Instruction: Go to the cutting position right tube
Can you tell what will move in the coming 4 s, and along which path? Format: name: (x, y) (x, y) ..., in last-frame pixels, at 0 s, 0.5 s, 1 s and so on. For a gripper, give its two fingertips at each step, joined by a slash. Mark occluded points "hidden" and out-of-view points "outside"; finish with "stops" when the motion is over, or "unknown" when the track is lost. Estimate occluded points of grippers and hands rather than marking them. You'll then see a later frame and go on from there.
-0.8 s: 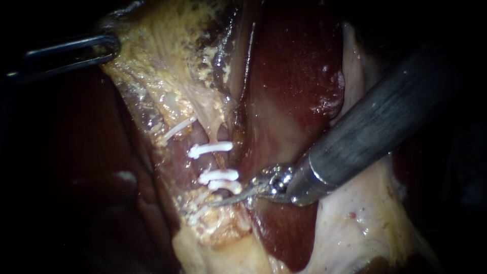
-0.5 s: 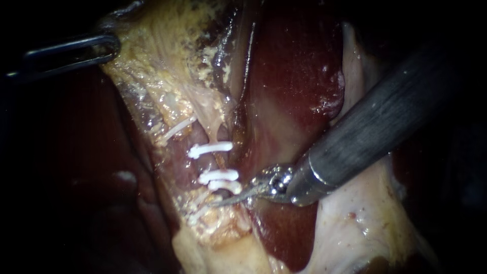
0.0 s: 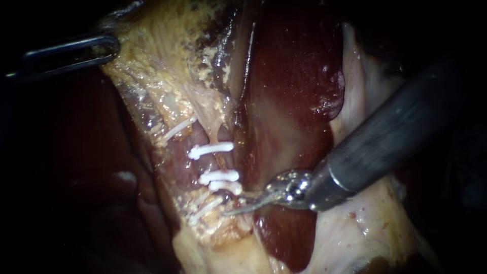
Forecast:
right gripper: (223, 214)/(221, 192) (244, 201)/(245, 176) (239, 185)/(243, 160) (210, 175)/(218, 152) (209, 178)/(215, 155) (204, 181)/(208, 159) (195, 186)/(197, 164) (191, 184)/(193, 163) (190, 182)/(193, 160)

